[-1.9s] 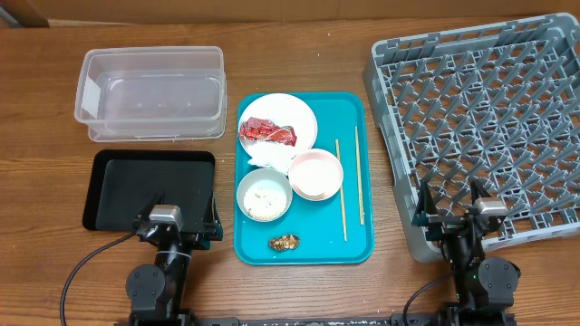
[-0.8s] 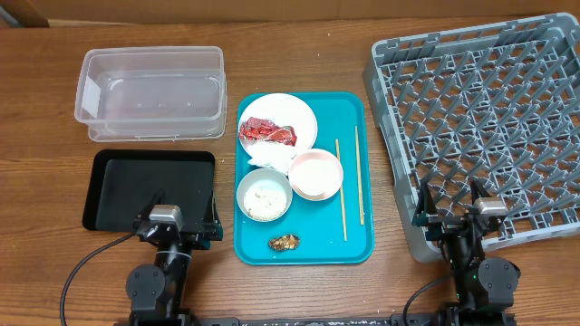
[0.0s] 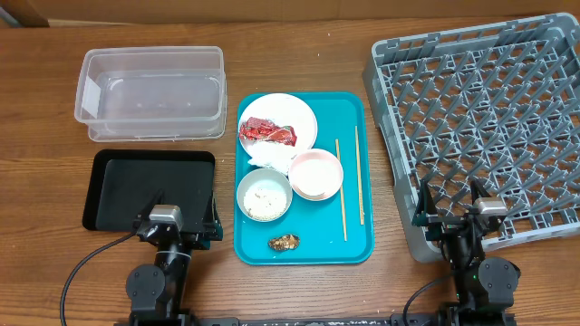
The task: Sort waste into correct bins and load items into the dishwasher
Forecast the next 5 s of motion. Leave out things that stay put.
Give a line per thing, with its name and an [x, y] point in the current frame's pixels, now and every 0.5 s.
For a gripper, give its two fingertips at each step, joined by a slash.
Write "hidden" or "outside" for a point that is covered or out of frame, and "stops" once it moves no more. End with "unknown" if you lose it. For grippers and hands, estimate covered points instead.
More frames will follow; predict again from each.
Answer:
red snack wrapper: [267, 132] [267, 132] [267, 132] [267, 132] [267, 132] [268, 132] [269, 133] [279, 132] [259, 83] [177, 67] [168, 92]
robot's left gripper: [165, 191]/[212, 193] [166, 192]/[211, 192] [161, 195]/[208, 192] [161, 174]/[209, 165] [182, 140]/[224, 134] [237, 120]/[276, 126] [240, 132]/[270, 137] [254, 139]/[254, 139] [242, 96]/[242, 96] [168, 88]/[175, 87] [212, 86]/[238, 85]
robot's right gripper: [421, 188]/[472, 186] [422, 187]/[470, 188] [427, 183]/[477, 187] [421, 175]/[469, 184] stops

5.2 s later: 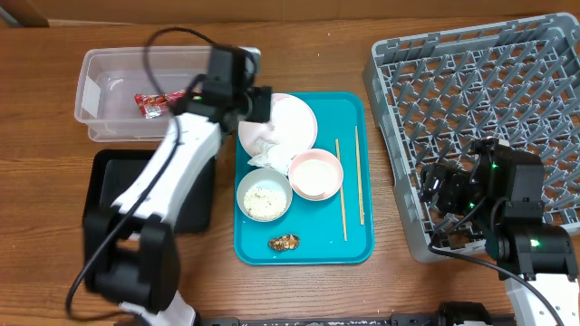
crumpled white napkin: [275, 117] [275, 117] [270, 93] hidden hidden hidden hidden [192, 102] [192, 102] hidden [192, 102]
crumpled white napkin: [272, 156] [272, 156] [272, 156] [272, 156] [272, 156] [272, 154] [274, 147] [253, 134] [200, 112] hidden [193, 110]
robot's left gripper: [243, 98]/[269, 100] [265, 124]/[281, 126] [265, 107]/[265, 107] [210, 83]/[210, 83] [172, 93]/[198, 89] [255, 120]/[281, 127] [275, 155]/[278, 156] [243, 100]/[243, 100] [163, 88]/[192, 87] [215, 120]/[244, 121] [286, 152]/[311, 159]

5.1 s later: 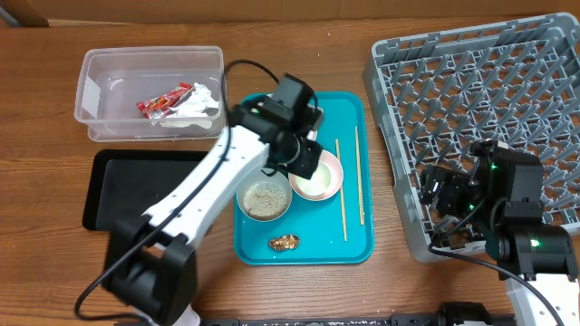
white cup: [314, 177] [315, 172] [320, 103] [337, 115] [354, 126] [383, 132] [463, 116] [562, 159] [558, 170] [556, 177] hidden
wooden chopstick: [341, 189] [353, 189] stops
robot's left gripper: [293, 161]/[315, 168] [299, 168]/[300, 168] [302, 106]/[302, 106] [338, 119]/[338, 119] [351, 128]/[351, 128] [312, 146]/[331, 143] [194, 161]/[222, 156] [163, 150]/[193, 139] [151, 141]/[187, 126] [145, 143]/[193, 124] [145, 143]/[193, 124]
robot's right gripper: [419, 179]/[467, 189] [419, 179]/[467, 190] [411, 134]/[456, 139] [362, 152]/[381, 125] [365, 152]/[374, 131] [370, 151]/[386, 143] [463, 132]/[492, 142] [567, 160]/outside [559, 157]/outside [513, 130]/[549, 164] [369, 157]/[411, 159]

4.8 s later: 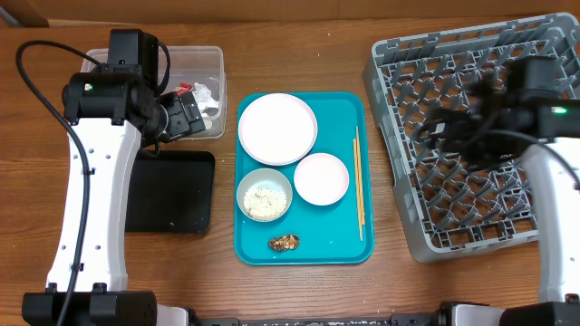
pink bowl: [322, 179] [322, 179] [322, 179] [330, 184] [410, 86] [516, 68] [575, 112] [554, 93] [542, 95] [545, 95] [550, 93]
robot's right gripper: [419, 139]/[462, 153] [338, 177]/[372, 173] [333, 194]/[353, 193] [359, 182]/[360, 182] [457, 95]/[458, 95] outside outside [553, 104]/[570, 108] [577, 89]/outside [576, 109]/outside [571, 127]/[574, 131]

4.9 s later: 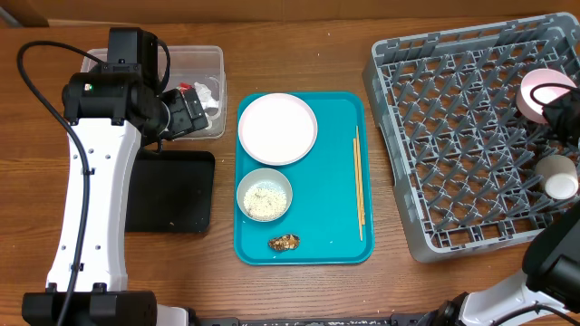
pink bowl: [546, 95] [565, 84] hidden hidden [562, 81] [560, 82] [559, 82] [559, 83] [563, 83] [576, 80] hidden
robot's right gripper: [570, 121]/[578, 133] outside outside outside [558, 113]/[564, 113] [530, 130]/[539, 132] [558, 67]/[578, 91] outside outside outside outside

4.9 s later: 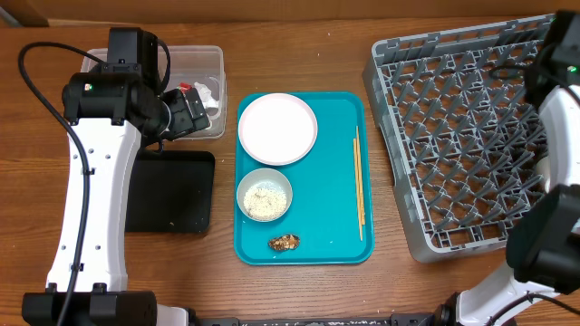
pink bowl: hidden hidden [545, 101] hidden hidden hidden [508, 124] stops
wooden chopstick: [358, 189] [358, 189] [358, 189] [358, 189] [358, 189] [358, 189] [358, 189] [354, 189] [347, 189] stops
robot's right gripper: outside outside [543, 140]/[549, 141] [493, 124]/[514, 134] [397, 137]/[421, 142] [340, 181]/[364, 179] [341, 199]/[364, 197] [341, 203]/[364, 202] [330, 206]/[353, 205] [333, 183]/[356, 180] [329, 179]/[352, 177]

